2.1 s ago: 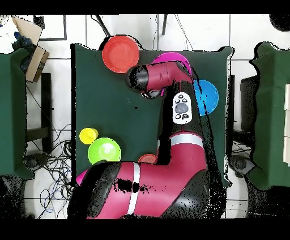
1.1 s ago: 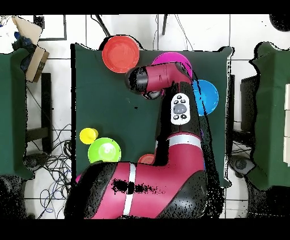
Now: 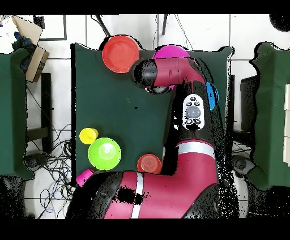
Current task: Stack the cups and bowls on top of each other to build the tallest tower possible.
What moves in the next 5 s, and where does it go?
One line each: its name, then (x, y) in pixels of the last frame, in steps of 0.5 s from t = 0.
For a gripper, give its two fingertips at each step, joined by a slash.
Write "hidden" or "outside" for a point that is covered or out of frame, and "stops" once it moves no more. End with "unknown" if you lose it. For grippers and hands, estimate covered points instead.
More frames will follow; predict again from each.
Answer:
magenta bowl: (174, 67) (174, 67) (172, 68) (172, 69) (173, 68) (173, 65) (175, 62) (179, 61) (181, 64) (181, 67) (181, 66)
gripper: (161, 82)/(161, 82) (161, 82)/(161, 82) (160, 84)/(160, 84) (161, 84)/(161, 84) (162, 83)/(162, 83) (163, 80)/(163, 80) (164, 74)/(164, 74) (165, 72)/(165, 72) (164, 76)/(164, 76) stops

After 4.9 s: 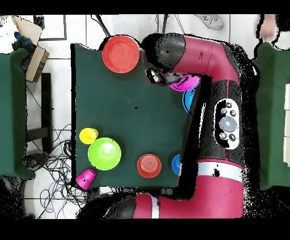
magenta bowl: (181, 67) (179, 66) (182, 72) (188, 76) (190, 77) (189, 76) (190, 76) (193, 78) (196, 79) (196, 79) (198, 81)
gripper: (163, 77)/(163, 77) (161, 75)/(161, 75) (162, 80)/(162, 80) (170, 82)/(170, 82) (171, 82)/(171, 82) (170, 82)/(170, 82) (170, 82)/(170, 82) (173, 83)/(173, 83) (178, 82)/(178, 82) stops

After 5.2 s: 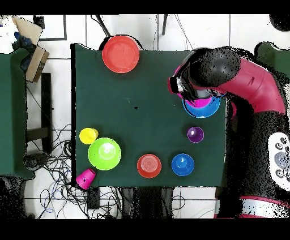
magenta bowl: (198, 82) (204, 86) (208, 89) (208, 89) (208, 89) (211, 90) (214, 92) (216, 93) stops
gripper: (181, 86)/(181, 86) (188, 90)/(188, 90) (191, 93)/(191, 93) (192, 93)/(192, 93) (190, 92)/(190, 92) (194, 94)/(194, 94) (196, 93)/(196, 93) (198, 96)/(198, 96) (199, 99)/(199, 99) stops

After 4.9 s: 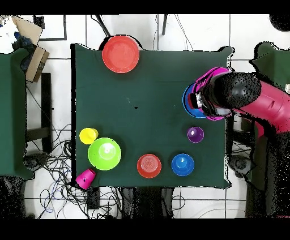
magenta bowl: (217, 94) (217, 93) (218, 93) (219, 92) (220, 92) (220, 93) (217, 91) (213, 90) (209, 90) (209, 89) (216, 89)
gripper: (199, 99)/(199, 99) (200, 99)/(200, 99) (201, 98)/(201, 98) (201, 98)/(201, 98) (203, 99)/(203, 99) (203, 101)/(203, 101) (200, 101)/(200, 101) (193, 102)/(193, 102) (193, 102)/(193, 102) (193, 102)/(193, 102) (198, 100)/(198, 100)

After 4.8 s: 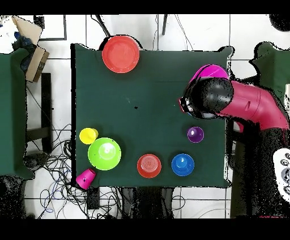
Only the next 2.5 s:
magenta bowl: (210, 89) (222, 88) (236, 87) (234, 83) (232, 85) (224, 91)
large light blue bowl: (201, 98) (204, 96) (207, 84) (213, 65) (210, 67) (210, 67)
red cup: hidden hidden (198, 97) (201, 92) (204, 94) (205, 95)
gripper: (194, 101)/(194, 101) (204, 99)/(204, 99) (217, 95)/(217, 95) (217, 90)/(217, 90) (214, 91)/(214, 91) (204, 99)/(204, 99)

